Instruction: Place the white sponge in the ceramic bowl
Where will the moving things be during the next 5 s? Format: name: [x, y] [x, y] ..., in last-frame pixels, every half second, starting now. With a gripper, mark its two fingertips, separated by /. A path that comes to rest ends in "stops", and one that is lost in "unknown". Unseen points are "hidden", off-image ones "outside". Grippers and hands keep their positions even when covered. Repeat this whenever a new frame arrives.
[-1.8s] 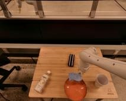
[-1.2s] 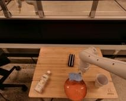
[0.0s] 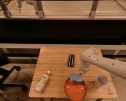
pale blue sponge: [76, 77] [77, 78] [77, 78] [77, 78] [77, 78] [77, 79] [77, 79] [77, 79] [77, 80] stops

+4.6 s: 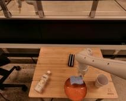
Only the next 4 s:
pale blue sponge: [77, 80] [77, 81] [76, 81] [76, 82] [76, 82] [76, 82] [76, 82] [76, 83] [75, 84]
robot's right gripper: [81, 76]/[80, 76] [81, 77]/[80, 76] [81, 77]/[80, 76] [81, 77]/[80, 77] [81, 77]/[80, 77] [81, 78]/[79, 77] [81, 78]/[79, 77] [84, 80]/[75, 76] [84, 80]/[75, 76]

